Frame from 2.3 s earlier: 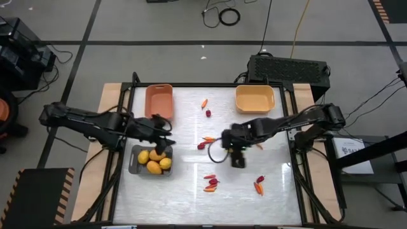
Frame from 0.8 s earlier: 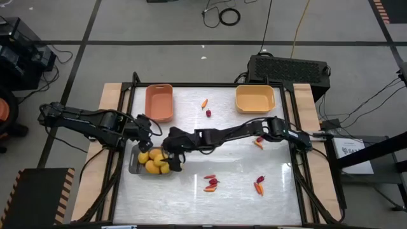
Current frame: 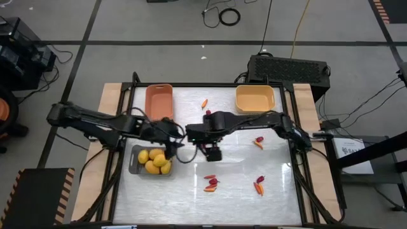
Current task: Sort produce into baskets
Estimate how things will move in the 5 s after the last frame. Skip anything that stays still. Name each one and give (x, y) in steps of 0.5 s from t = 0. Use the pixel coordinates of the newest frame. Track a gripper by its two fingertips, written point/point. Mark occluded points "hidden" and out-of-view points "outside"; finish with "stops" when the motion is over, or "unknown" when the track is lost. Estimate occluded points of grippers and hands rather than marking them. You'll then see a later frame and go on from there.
plump dark red pepper: (202, 146) (202, 146) (202, 146) (202, 146) (202, 146) (201, 146) (200, 146) (200, 146) (196, 140) (188, 128) (192, 133)
slim red chili: hidden (207, 142) (207, 142) (207, 142) (207, 142) (207, 142) (206, 142) (206, 142) (201, 134) (193, 121) (198, 128)
robot's left gripper: (182, 137)/(184, 146) (198, 141)/(199, 150) (200, 141)/(202, 149) (200, 142)/(202, 150) (200, 143)/(201, 149) (200, 135)/(201, 139) (199, 138)/(201, 146) (200, 142)/(201, 152) (200, 145)/(201, 150) (190, 130)/(191, 134) (190, 129)/(191, 133)
robot's right gripper: (211, 147)/(210, 134) (239, 137)/(243, 128) (240, 150)/(244, 143) (239, 150)/(242, 144) (239, 150)/(242, 143) stops

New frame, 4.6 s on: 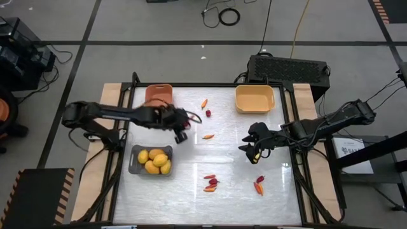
plump dark red pepper: (186, 126) (193, 135) (200, 151) (199, 152) (199, 153) (198, 153) (196, 144) (191, 130) hidden (162, 117) (162, 117)
slim red chili: (191, 119) (200, 130) (206, 149) (207, 147) stops
robot's left gripper: (185, 123)/(186, 126) (193, 134)/(194, 138) (200, 150)/(201, 155) (201, 147)/(201, 154) (200, 149)/(200, 156) (199, 152)/(199, 159) (198, 151)/(198, 155) (175, 113)/(176, 117) (156, 102)/(160, 105) (160, 102)/(165, 107) (197, 130)/(198, 137)

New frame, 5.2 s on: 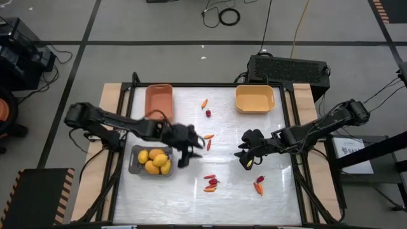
robot's left gripper: (203, 149)/(202, 157) (211, 174)/(207, 182) (217, 180)/(211, 188) (218, 178)/(210, 189) (215, 180)/(208, 188) (213, 179)/(207, 186) (212, 179)/(206, 186) (210, 178)/(203, 186) (208, 179)/(204, 184) (206, 176)/(204, 178) (209, 171)/(207, 174)

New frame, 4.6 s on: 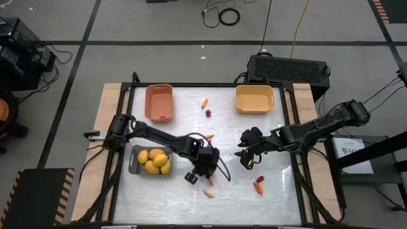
robot's left gripper: (207, 173)/(206, 175) (208, 171)/(206, 174) (211, 169)/(208, 174) (214, 169)/(211, 175) (216, 170)/(210, 179) (215, 171)/(210, 179) (213, 172)/(209, 177) (212, 169)/(210, 173) (198, 137)/(197, 142) (168, 104)/(169, 108) (161, 98)/(166, 103)

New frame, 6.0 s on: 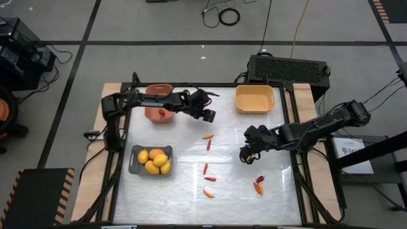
robot's left gripper: (204, 115)/(211, 117) (205, 110)/(211, 112) (204, 112)/(211, 115) (204, 114)/(208, 116) (198, 110)/(201, 111) (158, 97)/(161, 99) (155, 103)/(161, 107) (167, 103)/(173, 107) (188, 123)/(190, 130) (187, 127)/(191, 135) (187, 127)/(191, 134)
robot's right gripper: (240, 149)/(245, 142) (241, 151)/(245, 144) (241, 151)/(245, 145) (240, 151)/(245, 145) (239, 151)/(244, 145) (236, 149)/(240, 143) (236, 150)/(241, 144) (256, 145)/(261, 139) (256, 135)/(264, 132) (256, 135)/(266, 134) (256, 136)/(265, 136)

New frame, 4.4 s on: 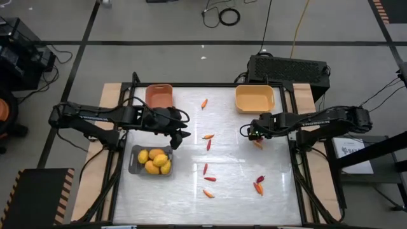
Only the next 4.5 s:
robot's left gripper: (187, 126)/(190, 134) (187, 127)/(191, 134) (187, 130)/(190, 137) (186, 135)/(189, 142) (185, 135)/(188, 143) (185, 134)/(188, 142) (184, 134)/(188, 142) (181, 135)/(184, 143) (171, 130)/(174, 138) (167, 133)/(169, 142)
robot's right gripper: (256, 135)/(266, 133) (256, 136)/(265, 136) (255, 138)/(263, 137) (254, 138)/(258, 137) (251, 135)/(253, 135) (251, 139)/(259, 138) (253, 141)/(259, 141) (236, 132)/(237, 132) (192, 109)/(194, 108) (161, 110)/(163, 109)

